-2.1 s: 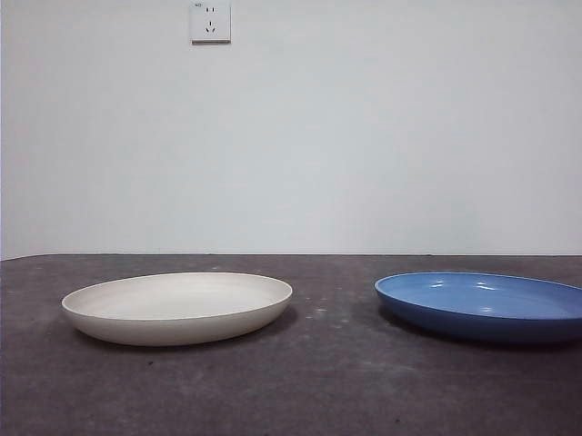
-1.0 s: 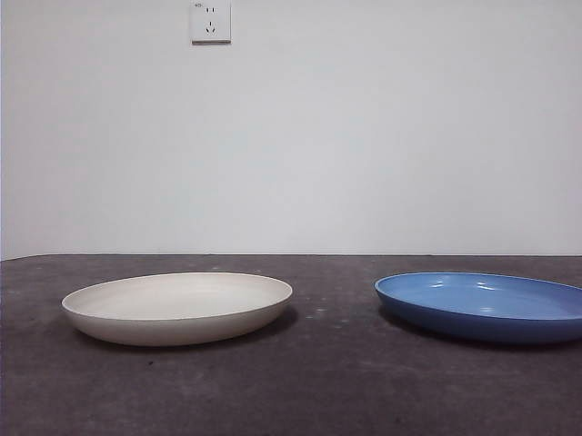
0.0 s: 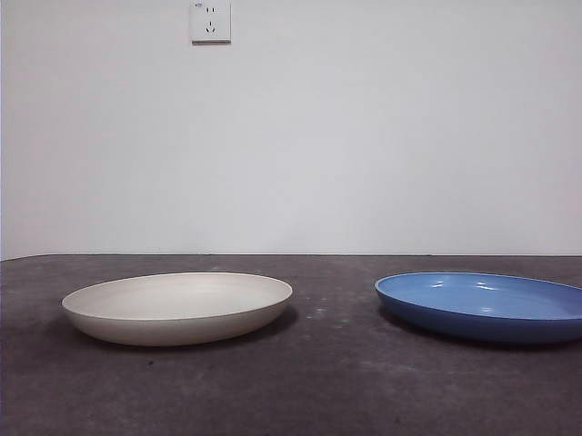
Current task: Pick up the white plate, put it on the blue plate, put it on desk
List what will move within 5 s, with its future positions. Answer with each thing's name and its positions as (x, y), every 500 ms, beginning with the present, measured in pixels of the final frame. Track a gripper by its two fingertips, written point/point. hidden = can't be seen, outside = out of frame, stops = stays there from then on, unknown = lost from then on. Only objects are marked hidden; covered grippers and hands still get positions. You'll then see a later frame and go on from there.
white plate: (177, 309) (177, 309) (177, 309) (177, 309) (177, 309) (177, 309) (177, 309) (177, 309) (174, 312) (201, 227) (291, 142)
left gripper: outside (0, 57)/(16, 20) (1, 106)/(42, 69) (11, 191)/(82, 158) (42, 256)/(111, 231) (51, 289)/(115, 268) (58, 299)/(107, 285) (66, 302)/(97, 297) (75, 301)/(88, 302) (108, 217)/(116, 218) (194, 135)/(200, 137)

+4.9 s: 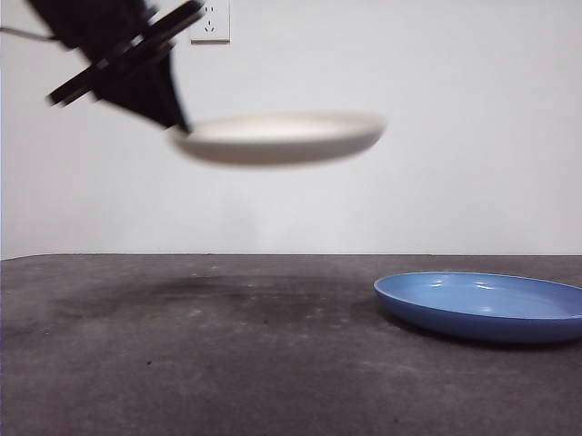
white plate: (277, 139) (388, 167) (465, 224) (486, 276) (488, 288) (486, 294) stops
left gripper: (182, 132)/(188, 134) (282, 162)/(288, 163) (354, 215)/(361, 215) (378, 260)/(385, 259) (369, 241)/(383, 238) (346, 185)/(373, 175) (294, 64)/(324, 48) outside (129, 21)/(141, 0) (139, 31)/(154, 0) (139, 32)/(155, 0)

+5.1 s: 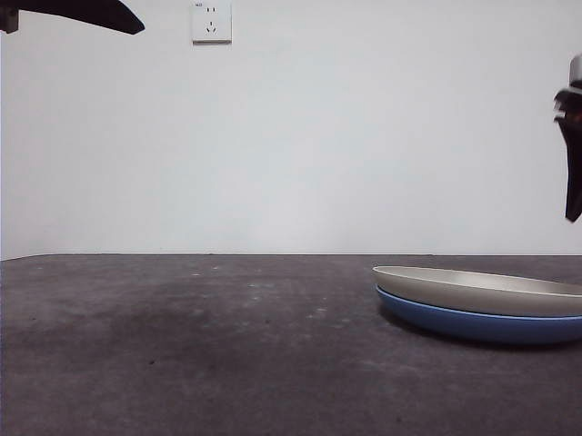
white plate: (486, 295) (486, 295) (483, 295) (477, 291) (467, 259) (410, 222) (352, 234) (317, 264) (311, 287) stops
blue plate: (488, 308) (488, 308) (487, 308) (483, 305) (472, 271) (418, 234) (359, 248) (323, 278) (316, 302) stops
right gripper: (571, 221)/(580, 238) (556, 281)/(580, 297) (560, 297)/(580, 310) (560, 299)/(580, 305) (549, 257)/(568, 259) (495, 214)/(513, 215) (438, 230)/(455, 230) (403, 264)/(419, 265) (397, 288)/(416, 290) (391, 287)/(420, 294) (396, 232)/(432, 248)

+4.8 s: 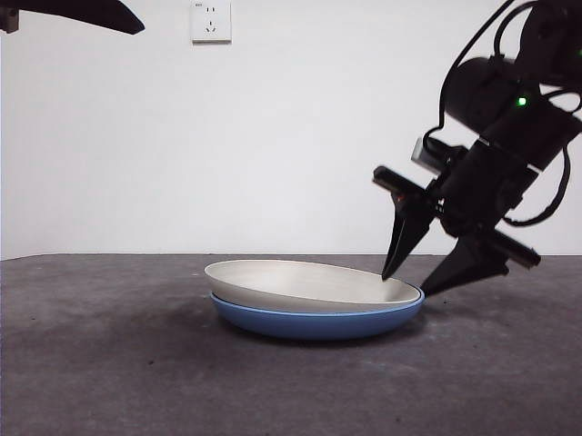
left gripper: (139, 32)/(155, 0) (139, 32)/(155, 0) (139, 32)/(155, 0) (139, 32)/(155, 0) (139, 32)/(155, 0) (143, 16)/(152, 1) (145, 6)/(151, 1) outside outside outside outside
right gripper: (384, 280)/(421, 296) (412, 173)/(447, 190) (483, 88)/(522, 113) (524, 73)/(558, 104) (548, 64)/(580, 98) (556, 74)/(576, 92) (561, 81)/(574, 87) stops

